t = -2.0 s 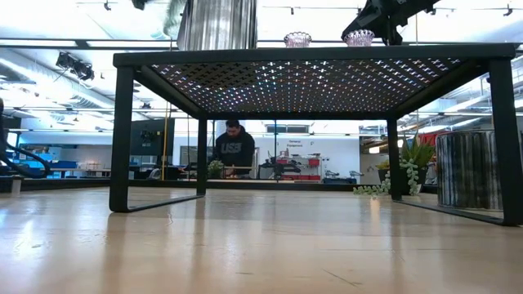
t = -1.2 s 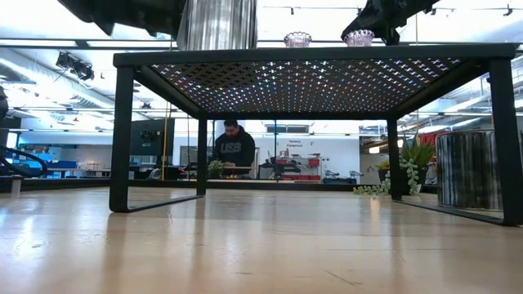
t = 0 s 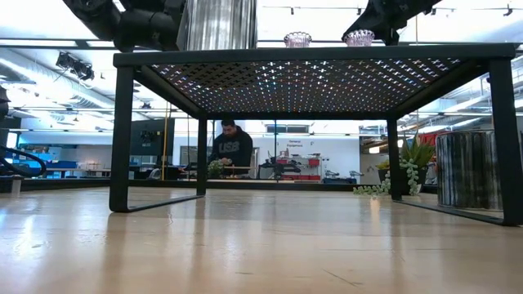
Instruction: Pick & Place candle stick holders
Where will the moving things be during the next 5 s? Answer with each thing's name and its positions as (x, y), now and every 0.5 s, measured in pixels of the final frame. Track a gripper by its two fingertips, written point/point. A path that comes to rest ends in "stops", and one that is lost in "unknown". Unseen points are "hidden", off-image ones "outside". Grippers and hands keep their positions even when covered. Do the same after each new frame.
silver ribbed candle jar: (473, 170) (473, 170) (473, 170) (473, 170) (473, 170) (473, 170) (473, 170) (472, 170) (499, 169) (508, 137) (457, 20)
robot's left gripper: (257, 57)/(254, 40) (261, 34)/(256, 14) outside outside outside outside outside outside outside outside outside
robot's right gripper: (342, 38)/(342, 39) (343, 40)/(343, 41) (401, 81)/(401, 82) (477, 74)/(478, 75) (512, 88)/(515, 91) (486, 109)/(495, 113) (485, 116)/(497, 119) (503, 148)/(514, 152) outside outside (471, 17)/(471, 17)

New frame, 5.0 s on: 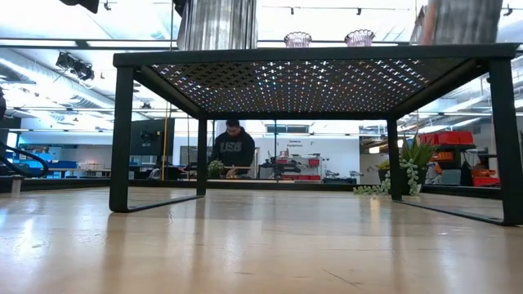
silver ribbed candle jar: (457, 20) (442, 8) (353, 3) (316, 12) (306, 16) (300, 20) (299, 23) stops
robot's right gripper: (471, 17)/(471, 17) outside outside outside outside (318, 5)/(318, 5) outside/(314, 7) outside outside outside outside

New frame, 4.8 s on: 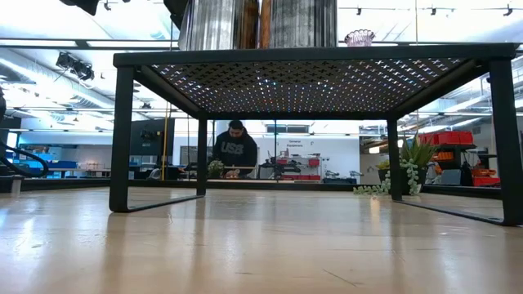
silver candle jar with floral label: hidden hidden hidden hidden hidden hidden hidden hidden hidden (422, 10) (396, 13)

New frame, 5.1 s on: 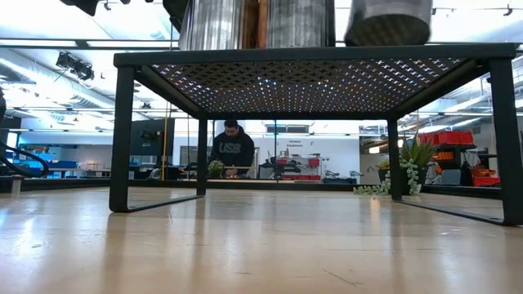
robot's left gripper: outside outside outside outside outside outside outside (141, 46)/(122, 27) (143, 71)/(127, 59) (155, 79)/(147, 70) (169, 86)/(161, 77)
robot's right gripper: outside outside outside outside/(400, 1) outside outside outside (442, 31)/(442, 32) (443, 66)/(443, 68) (442, 79)/(442, 81) (434, 85)/(435, 87)

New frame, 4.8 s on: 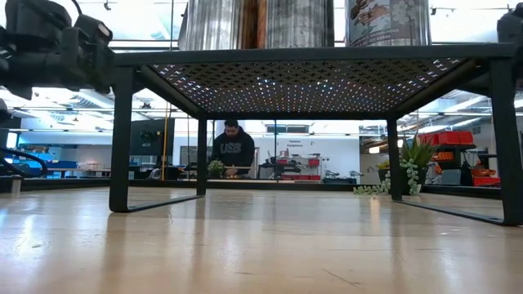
robot's left gripper: (163, 79)/(155, 70) (178, 80)/(169, 71) (179, 97)/(170, 87) (179, 98)/(171, 88) outside outside outside outside outside outside (144, 74)/(132, 59)
robot's right gripper: (436, 79)/(436, 81) (433, 90)/(434, 91) (431, 100)/(432, 101) (470, 150)/(470, 152) outside (468, 20)/(465, 26) (450, 33)/(447, 39) (412, 62)/(411, 64) stops

